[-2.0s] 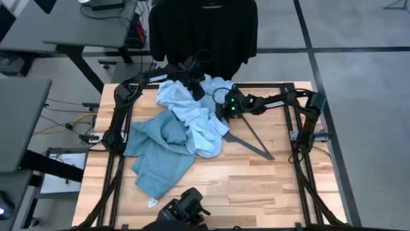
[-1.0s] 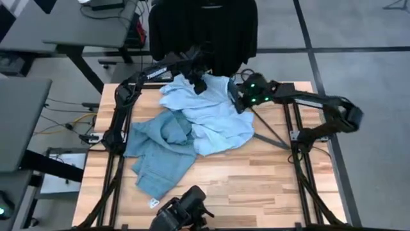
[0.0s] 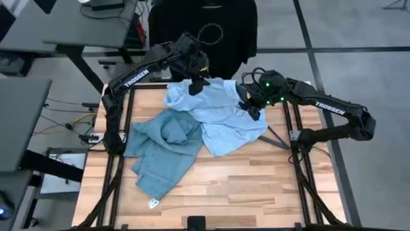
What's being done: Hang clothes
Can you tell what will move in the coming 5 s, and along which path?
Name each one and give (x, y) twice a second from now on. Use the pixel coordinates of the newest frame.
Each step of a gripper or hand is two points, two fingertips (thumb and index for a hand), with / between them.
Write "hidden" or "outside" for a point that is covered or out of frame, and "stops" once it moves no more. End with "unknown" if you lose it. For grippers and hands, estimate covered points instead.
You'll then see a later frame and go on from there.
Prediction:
light blue shirt: (218, 114) (218, 114) (218, 114) (216, 110) (215, 107) (213, 104) (213, 103) (213, 104) (214, 103) (223, 109) (225, 106)
gray hanger: (233, 97) (233, 97) (232, 97) (230, 92) (228, 88) (226, 83) (225, 81) (224, 81) (226, 80) (236, 86) (237, 79)
left gripper: (206, 85)/(210, 83) (211, 94)/(215, 83) (209, 95)/(211, 85) (207, 88)/(209, 81) (205, 81)/(207, 77) (202, 74)/(205, 73) (200, 73)/(203, 72) (200, 73)/(203, 72) (200, 72)/(203, 70) (189, 53)/(192, 49) (204, 64)/(206, 58)
right gripper: (240, 105)/(241, 100) (239, 106)/(240, 99) (238, 105)/(239, 96) (240, 98)/(242, 89) (242, 90)/(245, 81) (244, 82)/(248, 74) (242, 80)/(245, 72) (234, 79)/(240, 70) (232, 72)/(238, 66) (238, 75)/(241, 71) (240, 70)/(242, 66)

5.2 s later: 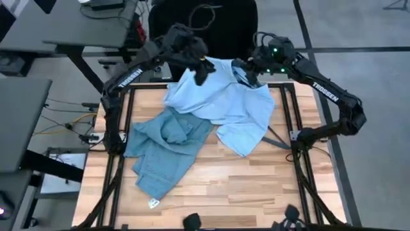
light blue shirt: (224, 104) (224, 103) (224, 102) (224, 102) (224, 105) (225, 106) (227, 103) (231, 99) (232, 100) (229, 104) (229, 104)
gray hanger: (236, 74) (234, 71) (234, 71) (235, 72) (236, 75) (237, 78) (240, 80) (245, 79) (244, 67) (232, 68) (236, 114)
left gripper: (213, 72)/(215, 65) (234, 73)/(235, 64) (238, 71)/(240, 65) (238, 71)/(239, 67) (231, 72)/(232, 69) (226, 74)/(227, 71) (215, 77)/(217, 74) (203, 79)/(205, 77) (203, 72)/(206, 69) (198, 65)/(202, 58) (179, 83)/(186, 79)
right gripper: (240, 66)/(242, 62) (238, 63)/(240, 60) (238, 63)/(240, 59) (238, 65)/(240, 61) (237, 70)/(239, 66) (236, 73)/(238, 69) (240, 74)/(241, 70) (246, 71)/(247, 68) (251, 60)/(252, 56) (239, 61)/(241, 56) (235, 103)/(236, 98)
hand on the left: outside outside (15, 205)/(13, 196) (14, 210)/(8, 203) (11, 218)/(5, 206) (9, 215)/(5, 205) (8, 213)/(5, 206) stops

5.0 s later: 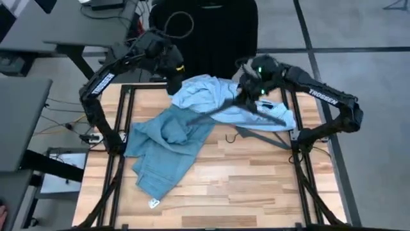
gray hanger: (236, 114) (242, 147) (236, 156) stops
black t-shirt: (204, 37) (204, 37) (204, 37) (204, 37) (204, 37) (203, 38) (203, 38) (203, 38) (200, 40) (191, 39) (188, 43)
gray hanger: hidden hidden hidden hidden hidden hidden hidden (206, 4) (204, 6) (197, 3) (195, 9)
left gripper: (179, 83)/(186, 79) (179, 101)/(180, 94) (173, 112)/(174, 107) (171, 94)/(172, 84) (164, 83)/(172, 79) (165, 82)/(172, 79) (167, 83)/(173, 79) (170, 84)/(174, 78) (171, 84)/(175, 79) (171, 82)/(175, 77) (167, 71)/(170, 62)
right gripper: (235, 103)/(236, 98) (236, 133)/(238, 130) (238, 143)/(238, 137) (237, 109)/(240, 100) (248, 29)/(250, 20) (246, 12)/(246, 4) (240, 14)/(240, 7) (233, 16)/(233, 10) (232, 13)/(233, 9) (228, 10)/(229, 6) (229, 14)/(230, 10)
hand on the right: outside outside outside outside (292, 189)/(301, 176) (286, 190)/(294, 176) (278, 191)/(286, 176) (269, 192)/(277, 175) (270, 188)/(280, 171) (267, 192)/(275, 174) (279, 218)/(280, 197)

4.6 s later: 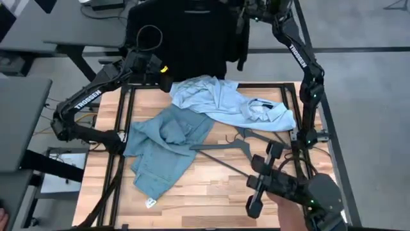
black t-shirt: (188, 39) (188, 44) (179, 51) (187, 55) (177, 79) (173, 84) (172, 85) (173, 89) (173, 87) (173, 84) (174, 81)
gray hanger: (195, 3) (195, 11) (191, 14) (186, 29) (171, 60) (170, 66) (170, 67) (171, 73) (170, 72) (166, 69) (160, 69)
left gripper: (171, 82)/(175, 77) (167, 68)/(169, 58) (145, 57)/(152, 46) (145, 73)/(143, 62) (143, 75)/(144, 58) (140, 75)/(144, 58) (160, 70)/(161, 61) (166, 74)/(166, 69) (162, 73)/(162, 69) (153, 72)/(153, 68) (142, 73)/(142, 69)
right gripper: (227, 10)/(228, 6) (230, 15)/(231, 12) (221, 31)/(222, 28) (213, 45)/(213, 41) (203, 69)/(203, 65) (200, 76)/(200, 72) (201, 76)/(201, 73) (204, 79)/(204, 75) (216, 74)/(217, 68) (227, 67)/(228, 62) (234, 64)/(235, 59)
hand on the left: (7, 216)/(3, 209) (7, 216)/(3, 209) (5, 225)/(3, 218) outside outside outside outside outside outside outside outside
hand on the right: (266, 193)/(274, 175) (282, 224)/(282, 202) (258, 226)/(262, 211) (255, 228)/(258, 219) outside outside outside outside outside outside outside

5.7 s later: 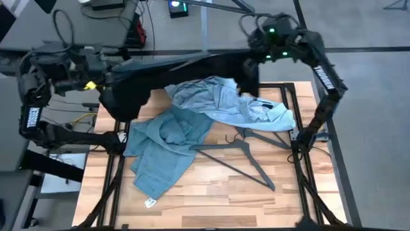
black t-shirt: (176, 78) (186, 100) (196, 123) (199, 134) stops
gray hanger: (151, 69) (149, 61) (147, 54) (146, 52) (146, 67) (145, 87) (147, 94) (147, 95) (151, 95) (161, 85) (177, 44)
left gripper: (126, 76)/(126, 72) (125, 67)/(124, 63) (124, 58)/(123, 55) (131, 54)/(129, 50) (143, 66)/(141, 62) (149, 84)/(149, 80) (149, 92)/(149, 88) (148, 92)/(147, 88) (151, 92)/(148, 84) (150, 84)/(147, 72) (147, 64)/(143, 52)
right gripper: (244, 59)/(244, 55) (237, 81)/(236, 77) (230, 103)/(229, 100) (225, 119)/(223, 114) (224, 112)/(219, 102) (213, 95)/(211, 85) (203, 101)/(202, 89) (202, 104)/(201, 96) (202, 102)/(202, 98) (207, 92)/(207, 88) (214, 61)/(214, 57)

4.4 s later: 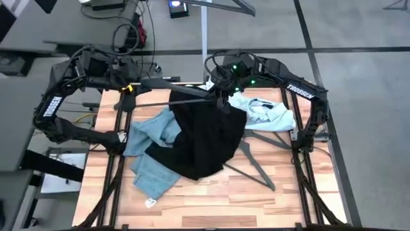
gray hanger: (236, 158) (236, 158) (236, 158) (236, 158) (236, 158) (236, 158) (236, 158) (236, 158) (239, 157) (252, 170) (256, 180)
gray hanger: (158, 92) (170, 54) (201, 6) (206, 5) (211, 5) (202, 5) stops
left gripper: (151, 90)/(149, 78) (146, 62)/(142, 51) (151, 69)/(148, 59) (153, 72)/(149, 61) (154, 75)/(150, 65) (166, 84)/(171, 77) (192, 130)/(199, 125) (208, 158)/(215, 153) (209, 163)/(215, 160) (207, 165)/(211, 163) (205, 155)/(211, 152)
right gripper: (205, 98)/(205, 94) (213, 69)/(213, 65) (218, 29)/(218, 25) (226, 29)/(229, 22) (243, 40)/(250, 31) (256, 71)/(259, 58) (246, 121)/(246, 111) (243, 151)/(242, 142) (242, 152)/(241, 145) (247, 158)/(248, 154) (254, 166)/(255, 162)
hand on the right: outside outside (252, 218)/(263, 205) (261, 214)/(274, 199) (284, 224)/(295, 211) outside outside outside outside outside outside

